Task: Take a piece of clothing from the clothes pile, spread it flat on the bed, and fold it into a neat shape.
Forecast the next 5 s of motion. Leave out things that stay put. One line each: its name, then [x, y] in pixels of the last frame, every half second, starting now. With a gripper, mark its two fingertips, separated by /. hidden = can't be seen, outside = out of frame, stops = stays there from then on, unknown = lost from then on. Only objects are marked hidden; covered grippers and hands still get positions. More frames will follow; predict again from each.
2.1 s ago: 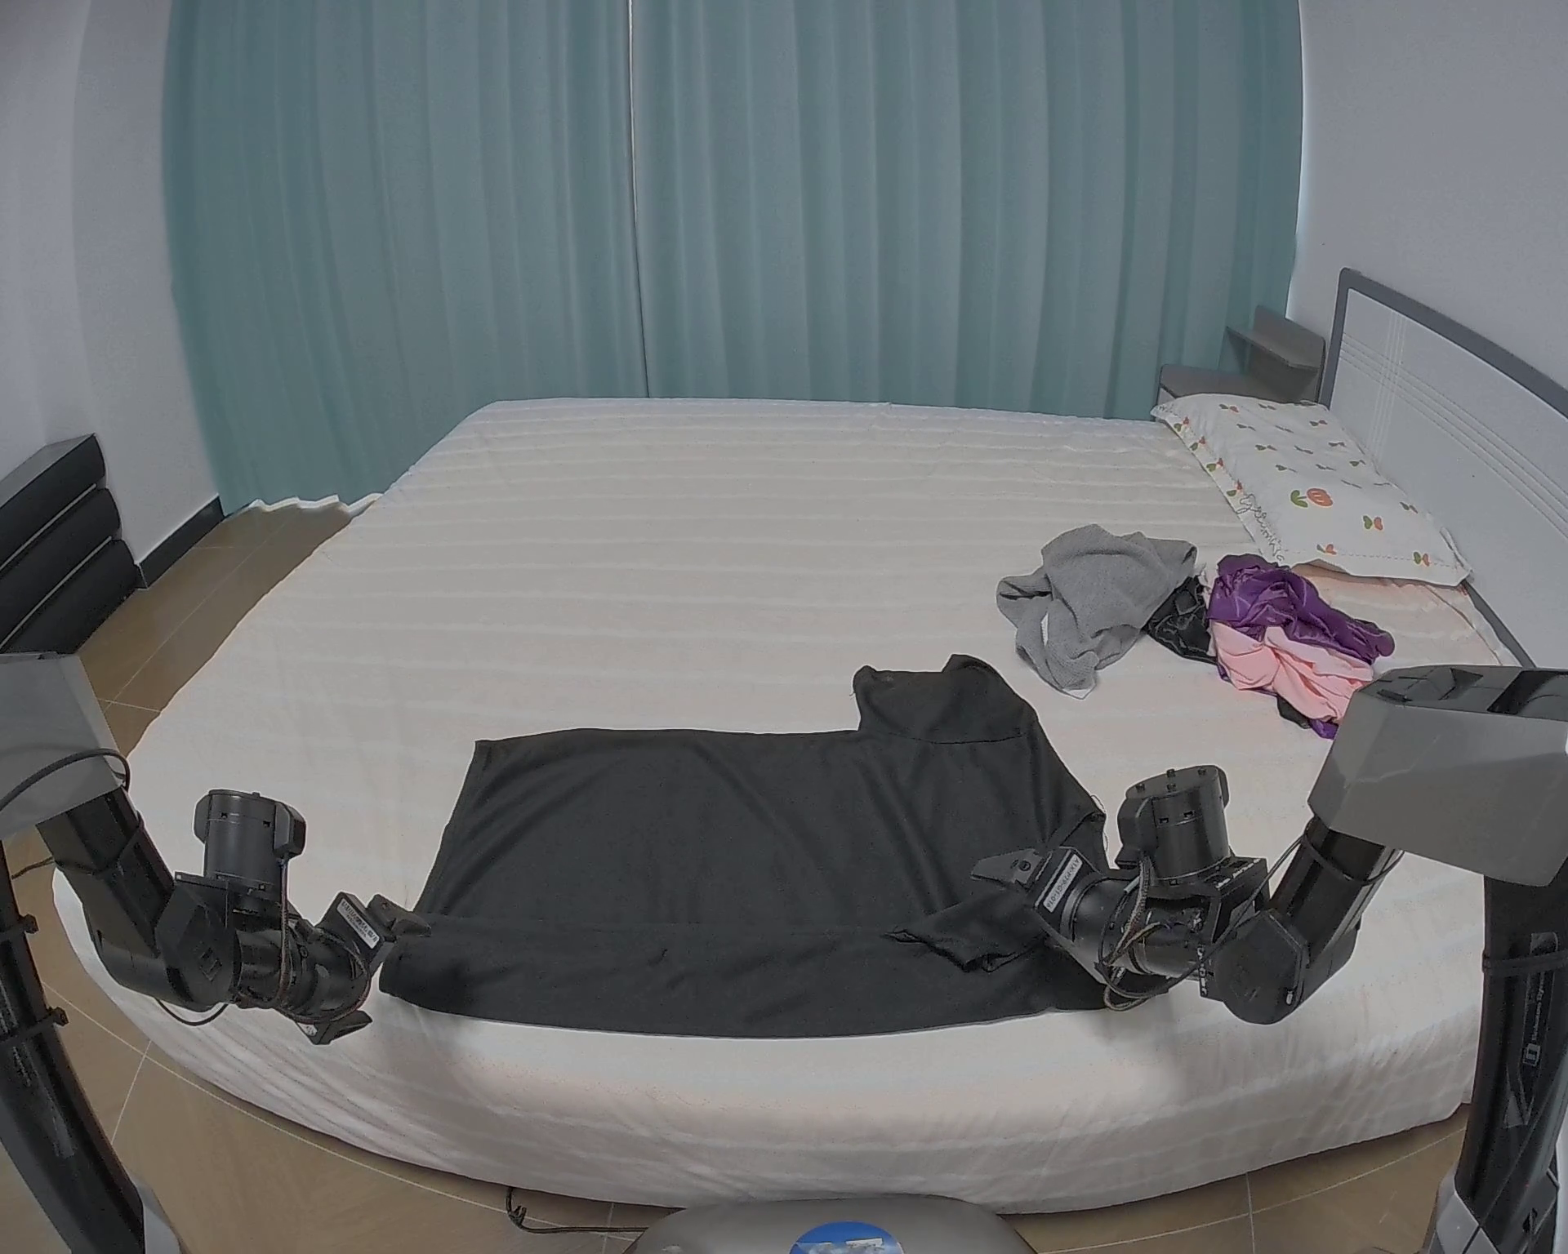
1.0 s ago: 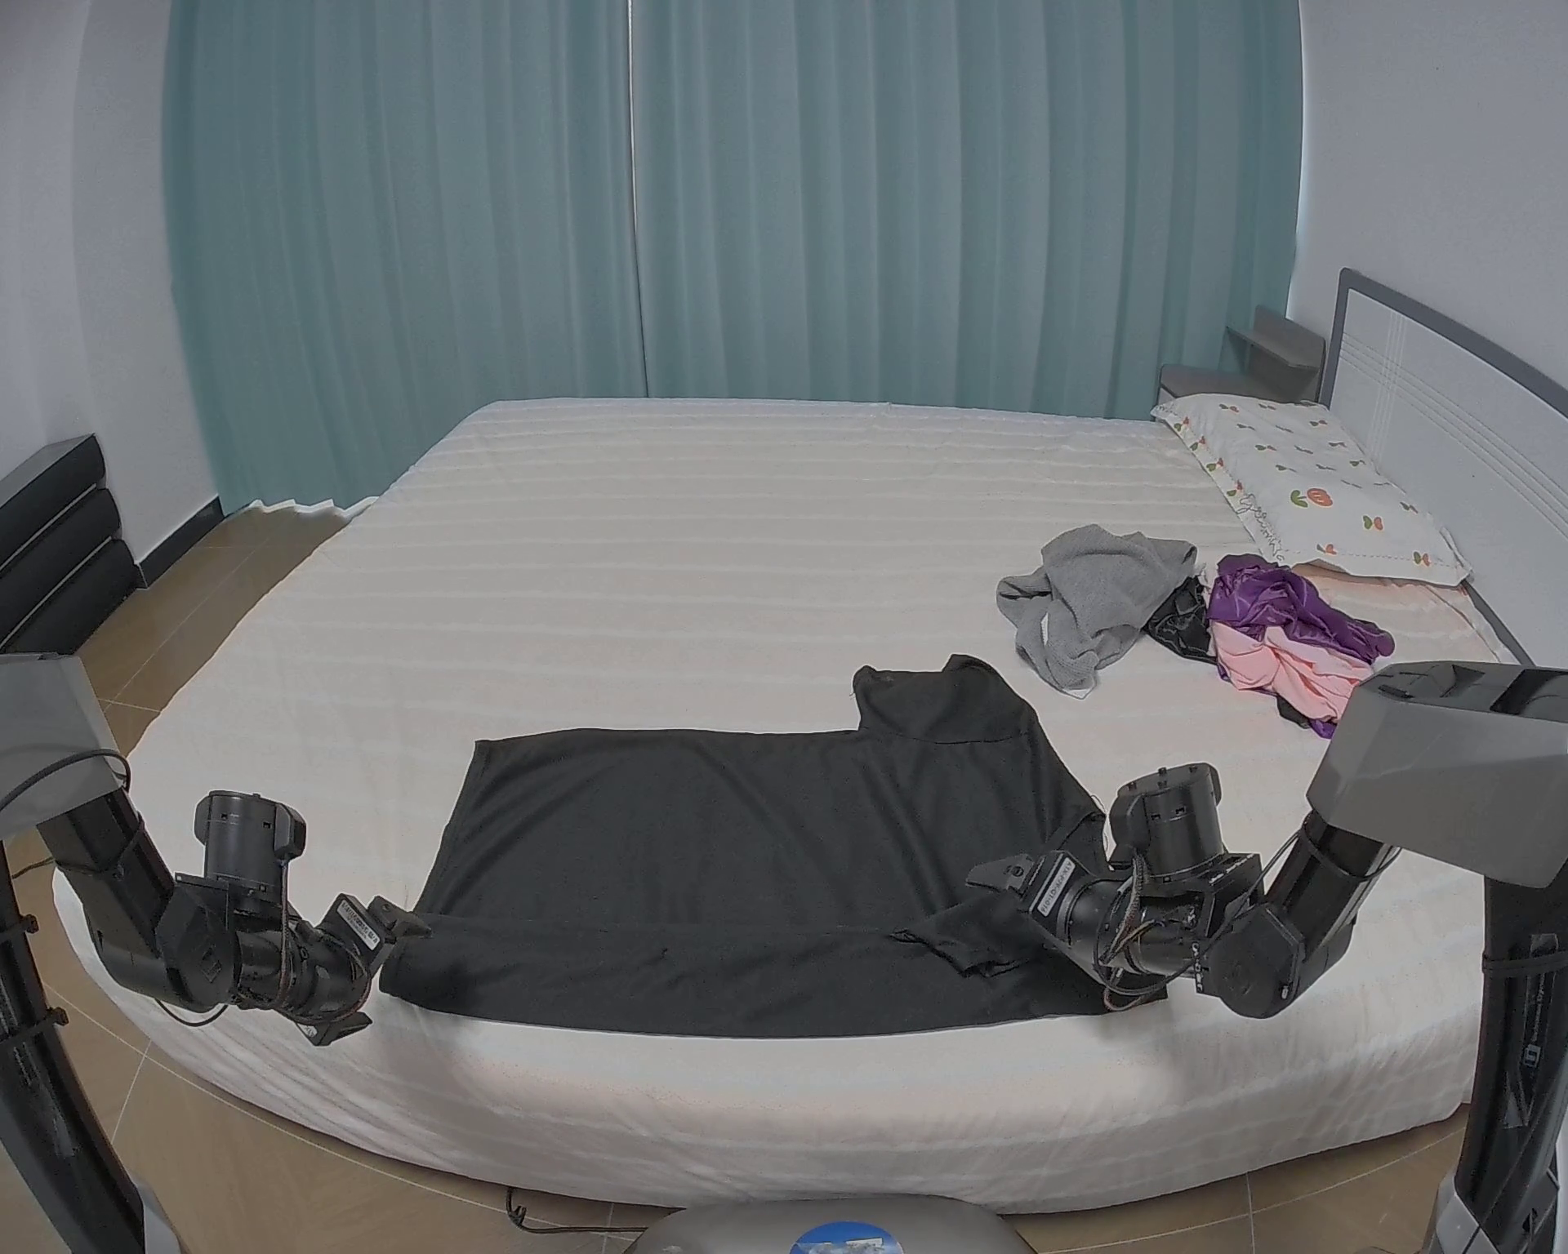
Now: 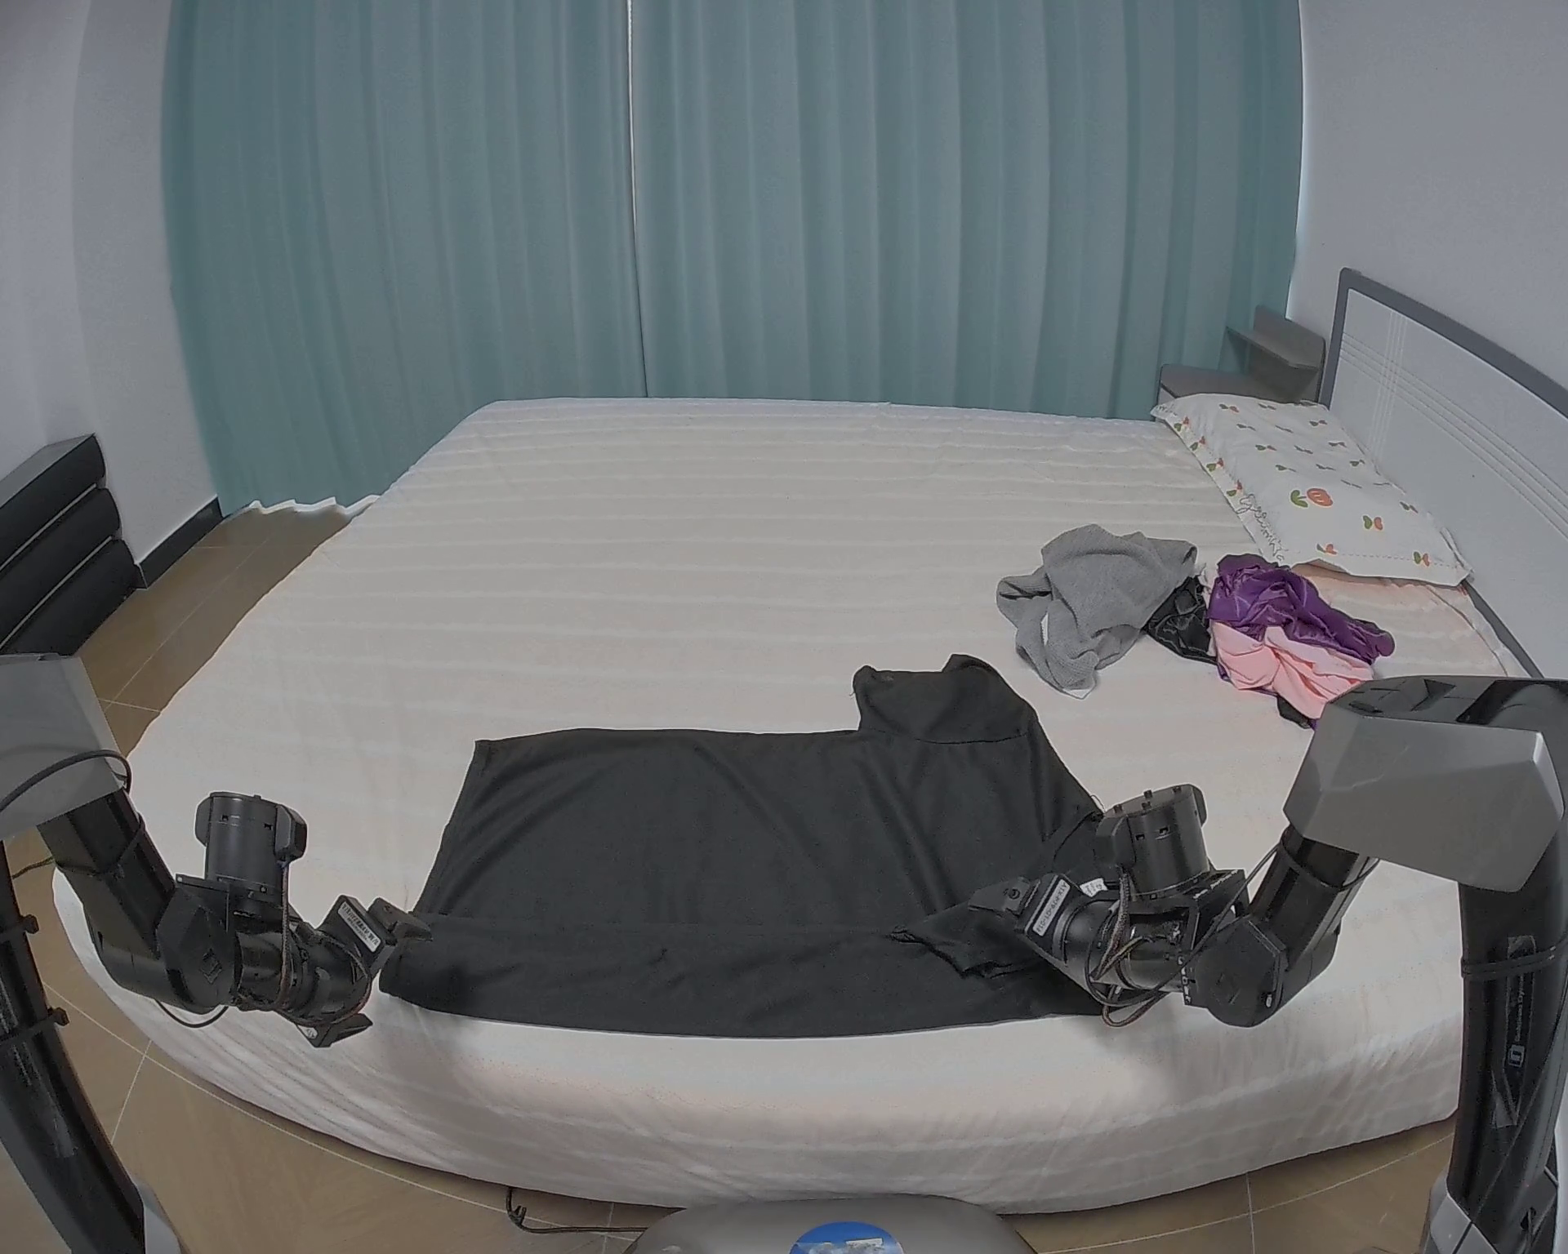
robot's right gripper: [979, 902]/[1054, 960] [1022, 936]/[1026, 939] [1036, 951]/[1040, 955] [1033, 971]/[1047, 980] [1020, 936]/[1101, 994] [1065, 911]/[1136, 965] [1041, 908]/[1110, 959] [1066, 932]/[1079, 941] [1085, 935]/[1089, 938] [1073, 885]/[1135, 942] [1097, 853]/[1149, 920]

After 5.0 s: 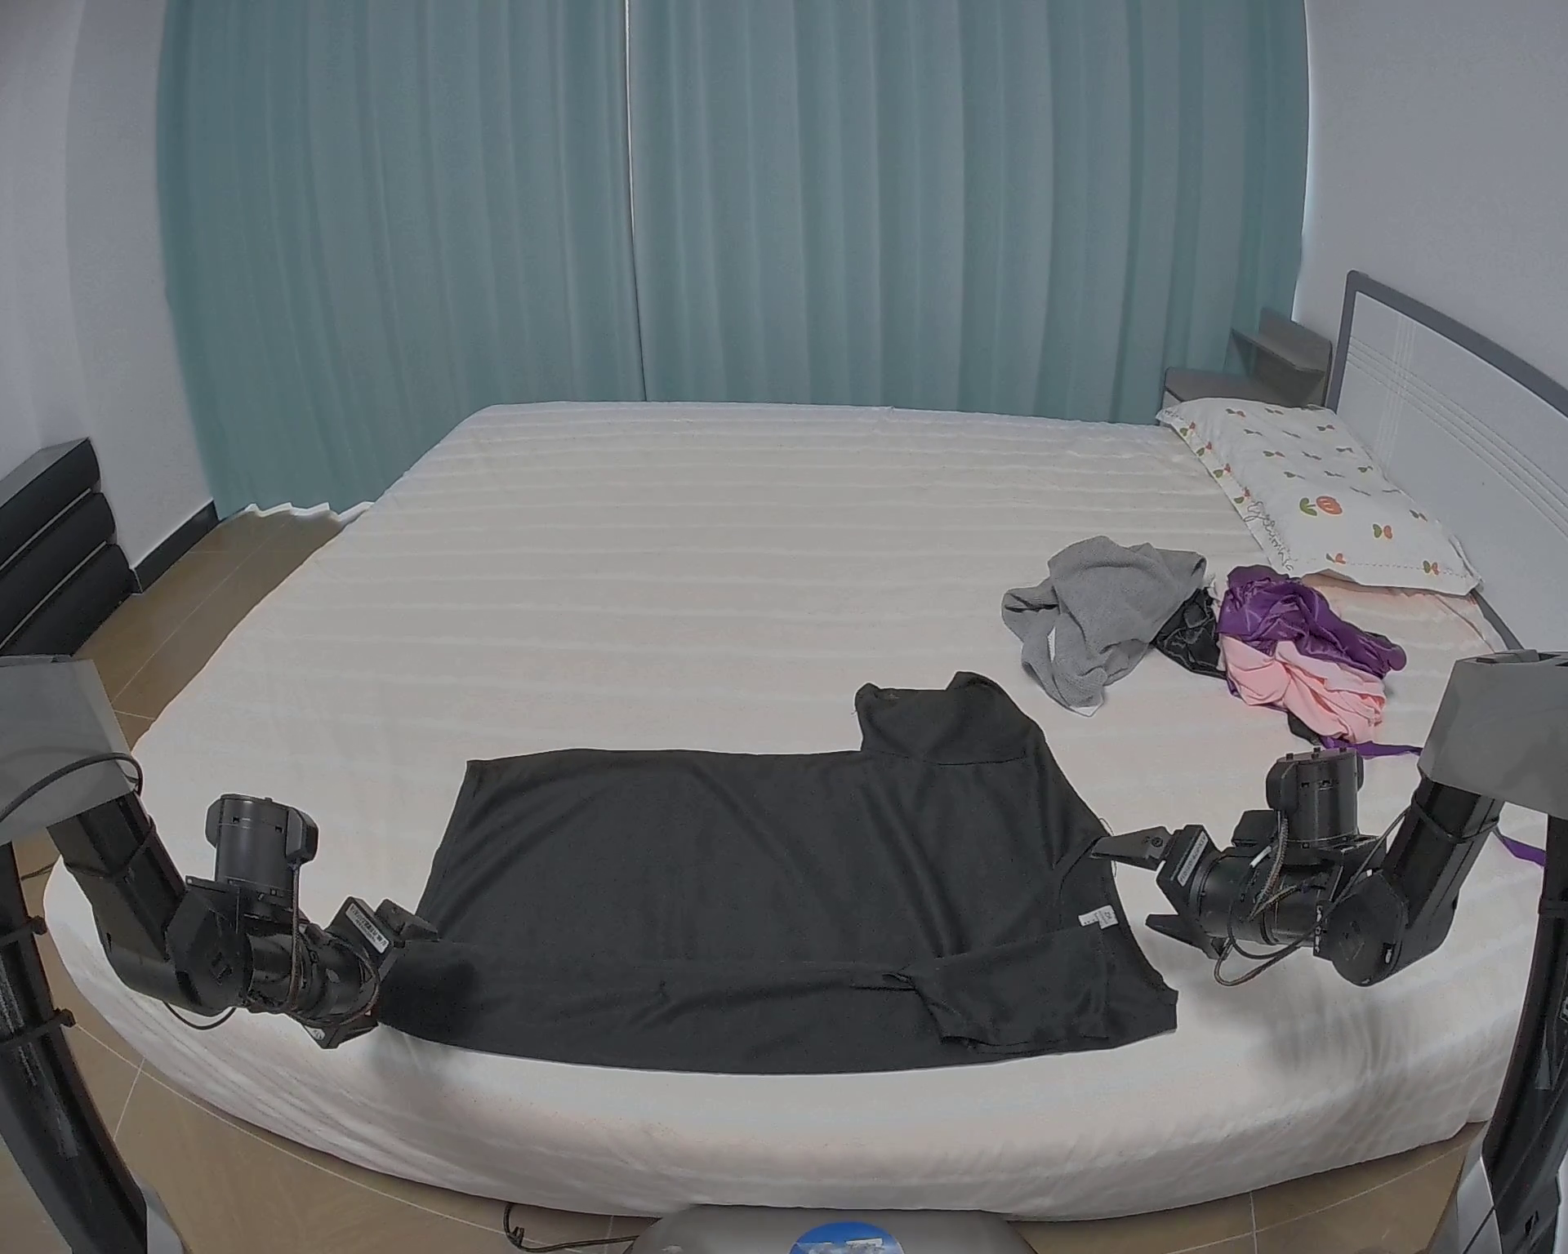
black T-shirt: [787, 904] [787, 914] [787, 914] [795, 926] [804, 938] stops
robot's left gripper: [373, 1021]/[431, 938] [374, 1012]/[427, 925] [374, 1011]/[427, 924] [374, 1010]/[424, 920] [376, 1010]/[426, 920] [379, 1016]/[441, 935] [406, 1018]/[487, 960] [412, 999]/[474, 962] [412, 982]/[416, 979] [411, 967]/[418, 961] [405, 995]/[482, 942]
robot's right gripper: [1097, 853]/[1149, 920] [1102, 851]/[1154, 920] [1105, 851]/[1156, 920] [1105, 853]/[1156, 921] [1103, 857]/[1156, 923] [1098, 885]/[1156, 943] [1094, 895]/[1154, 952] [1090, 904]/[1150, 959] [1091, 922]/[1157, 960] [1083, 945]/[1149, 978] [1078, 950]/[1145, 982]

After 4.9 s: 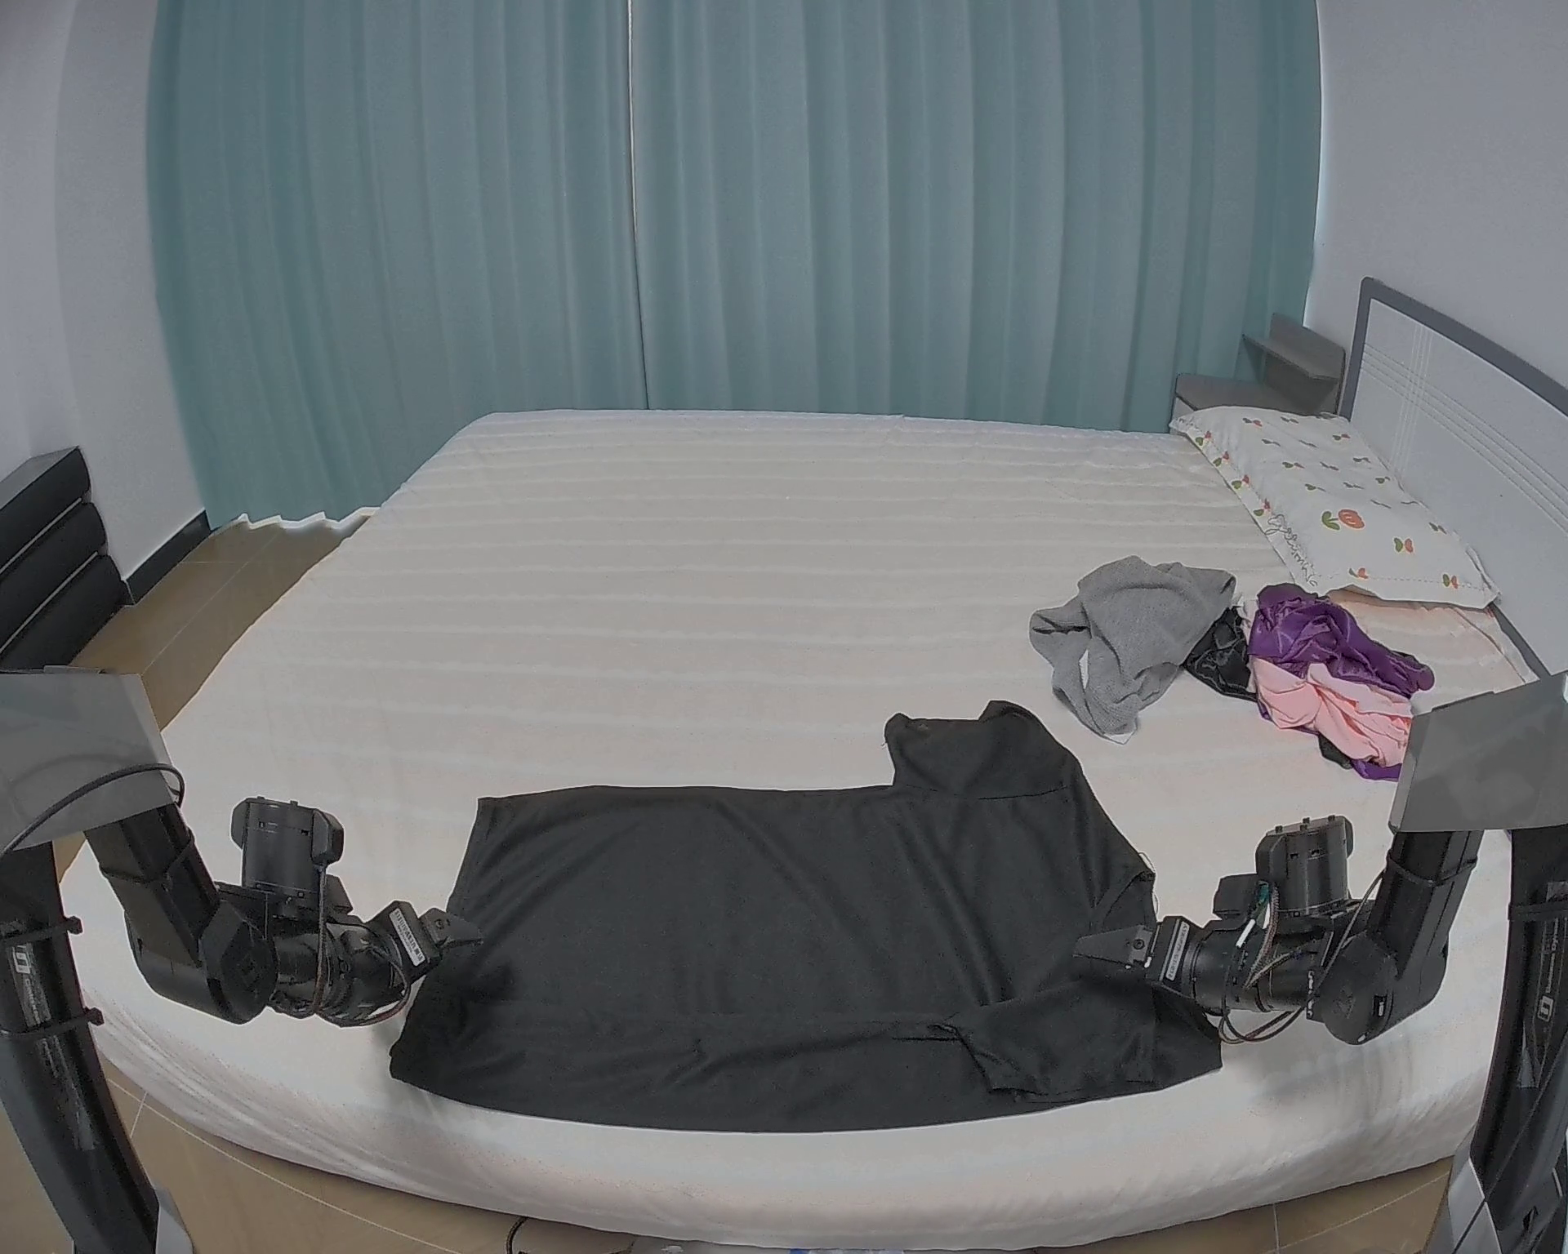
robot's left gripper: [400, 993]/[476, 939] [443, 992]/[451, 988] [422, 984]/[426, 981] [403, 973]/[407, 970] [403, 973]/[406, 969] [405, 972]/[408, 969] [411, 957]/[414, 953] [408, 985]/[481, 937] [430, 993]/[494, 962] [434, 974]/[439, 971] [425, 965]/[429, 962]
robot's right gripper: [1080, 948]/[1146, 981] [1080, 950]/[1146, 982] [1075, 956]/[1142, 985] [1071, 966]/[1139, 991] [1067, 974]/[1136, 995] [1102, 986]/[1115, 989] [1133, 971]/[1137, 972] [1133, 979]/[1137, 981] [1125, 983]/[1129, 985] [1127, 974]/[1131, 976] [1133, 955]/[1137, 957]

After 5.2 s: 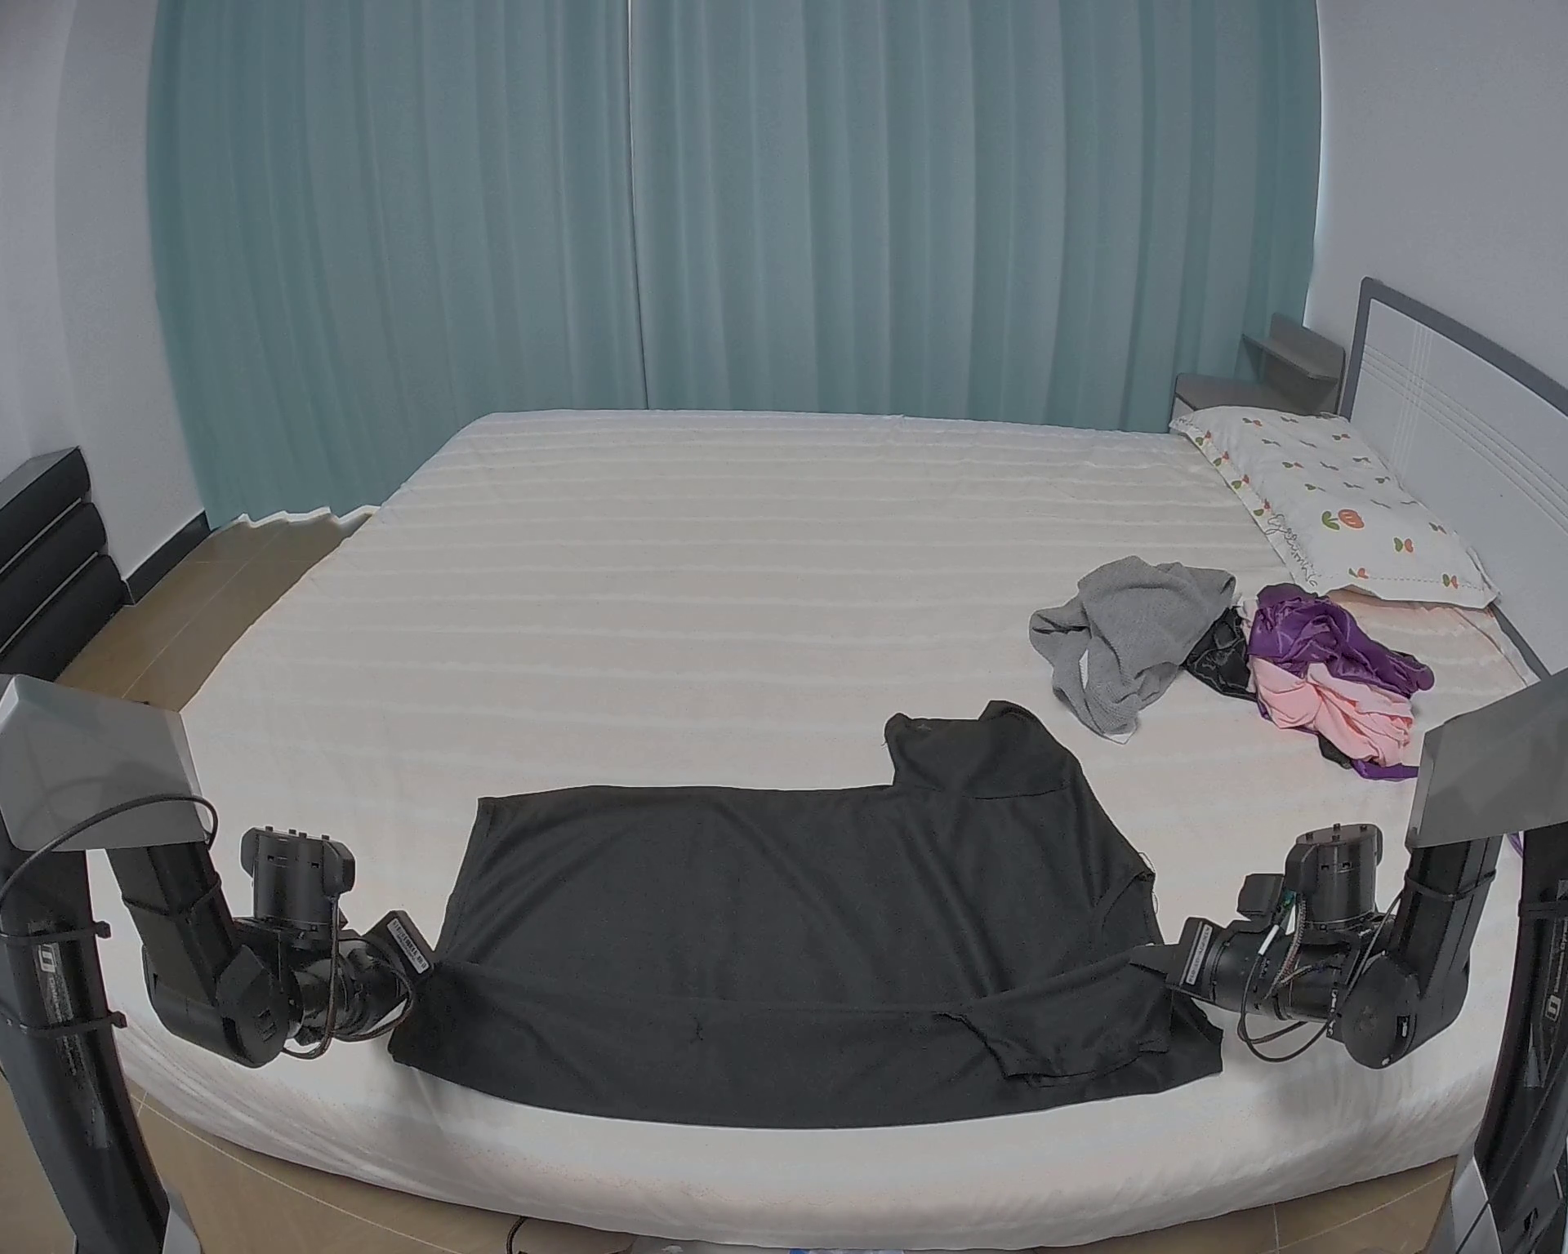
robot's left gripper: [423, 969]/[427, 965] [411, 987]/[450, 953] [389, 973]/[457, 907] [388, 882]/[454, 808] [427, 790]/[490, 715] [483, 807]/[548, 745] [476, 808]/[539, 748] [479, 806]/[532, 756] [484, 778]/[488, 775] [472, 772]/[475, 768] [467, 769]/[470, 766]
robot's right gripper: [1135, 956]/[1139, 957] [1122, 968]/[1146, 978] [1122, 936]/[1188, 968] [1142, 899]/[1208, 931] [1127, 874]/[1181, 929] [1113, 886]/[1162, 949] [1106, 896]/[1156, 956] [1105, 898]/[1155, 958] [1105, 899]/[1155, 958] [1105, 899]/[1155, 959] [1107, 878]/[1159, 936]

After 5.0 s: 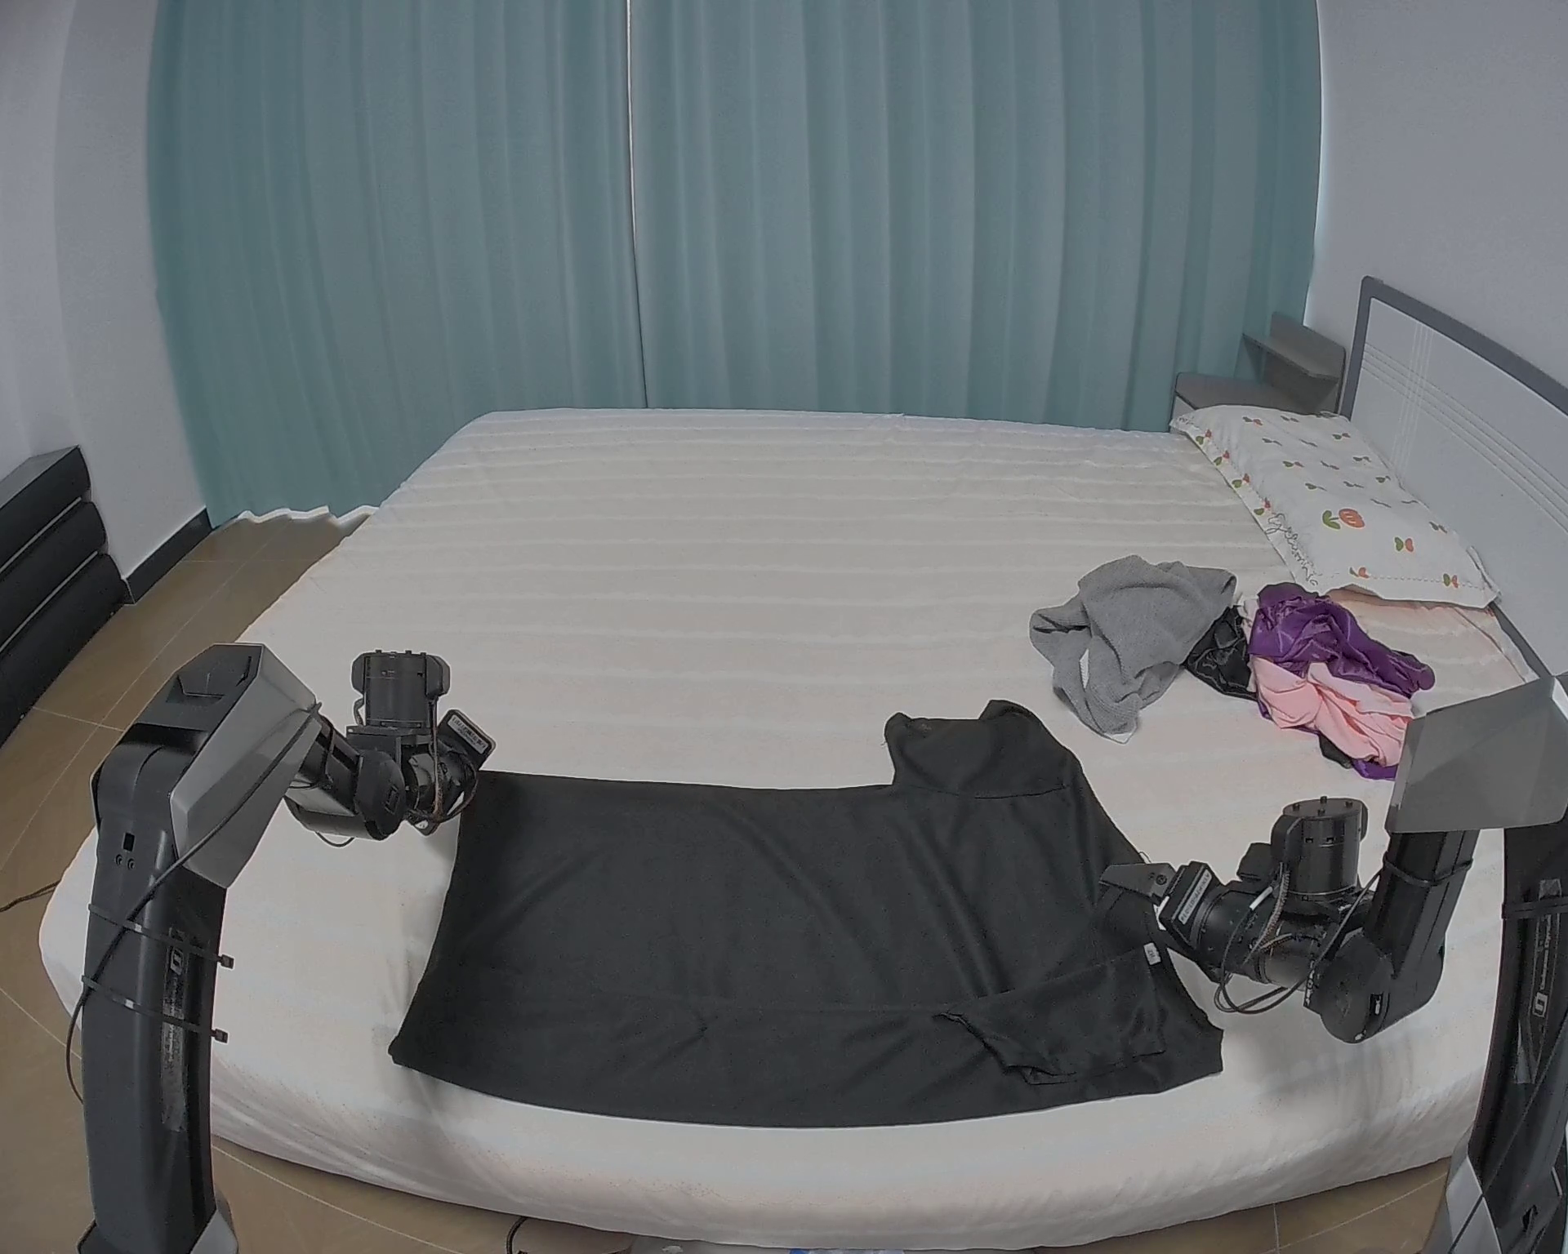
robot's left gripper: [467, 769]/[470, 766] [467, 772]/[470, 768] [466, 773]/[469, 769] [466, 773]/[469, 769] [463, 767]/[466, 763] [444, 744]/[446, 740] [430, 731]/[432, 727] [426, 724]/[429, 719] [423, 732]/[426, 728] [406, 755]/[408, 750] [400, 830]/[403, 825]
robot's right gripper: [1107, 878]/[1159, 936] [1086, 804]/[1151, 853] [1036, 739]/[1106, 777] [1028, 734]/[1092, 769] [1077, 753]/[1081, 755] [1106, 731]/[1110, 734] [1127, 713]/[1131, 716] [1144, 705]/[1147, 708] [1139, 733]/[1142, 736] [1157, 752]/[1160, 756] [1173, 819]/[1176, 822]

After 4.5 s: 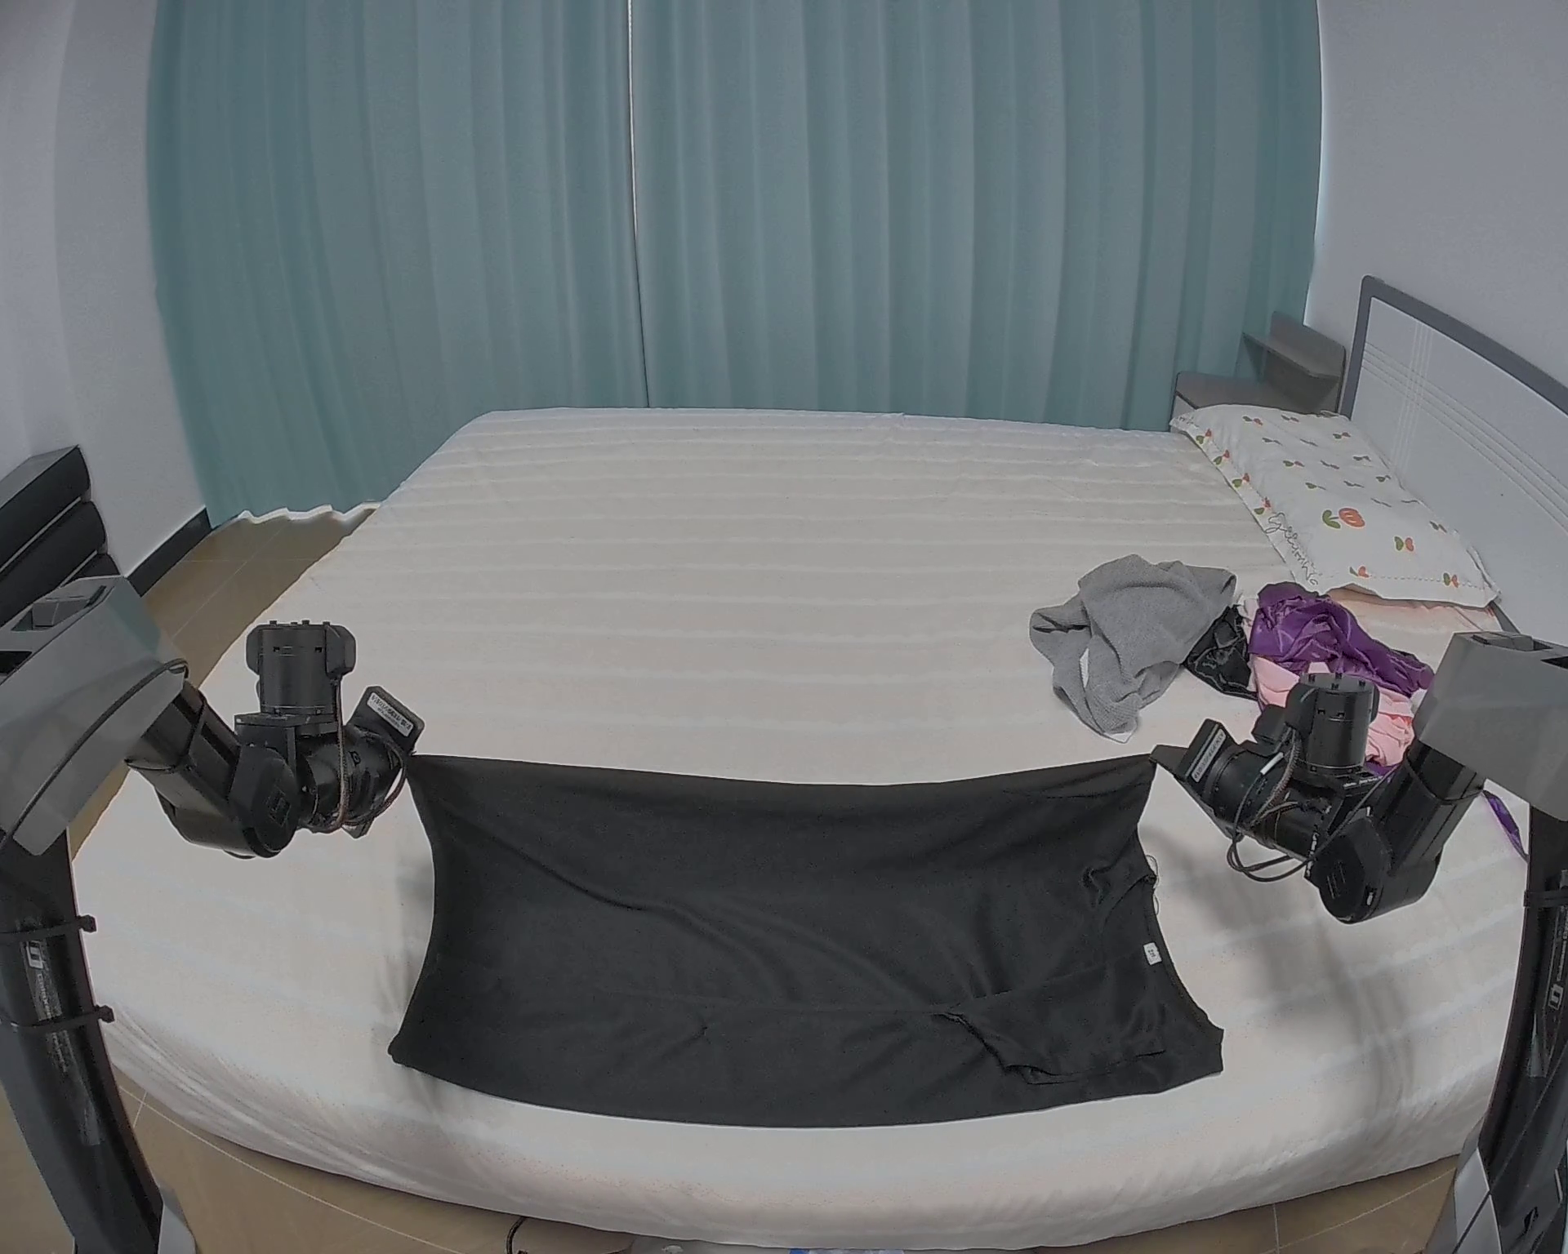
black T-shirt: [799, 943] [801, 969] [804, 990] stops
robot's left gripper: [405, 756]/[408, 751] [401, 837]/[404, 832] [412, 913]/[415, 908] [413, 960]/[432, 939] [391, 926]/[453, 849] [421, 901]/[492, 839] [450, 887]/[456, 880] [424, 867]/[427, 863] [425, 868]/[429, 863] [434, 872]/[437, 868] [416, 897]/[458, 848]
robot's right gripper: [1159, 755]/[1161, 758] [1173, 824]/[1176, 827] [1166, 912]/[1170, 914] [1150, 927]/[1182, 939] [1135, 859]/[1195, 894] [1122, 823]/[1172, 878] [1115, 840]/[1166, 894] [1114, 844]/[1165, 898] [1111, 826]/[1157, 873] [1133, 851]/[1136, 854] [1115, 829]/[1160, 873]

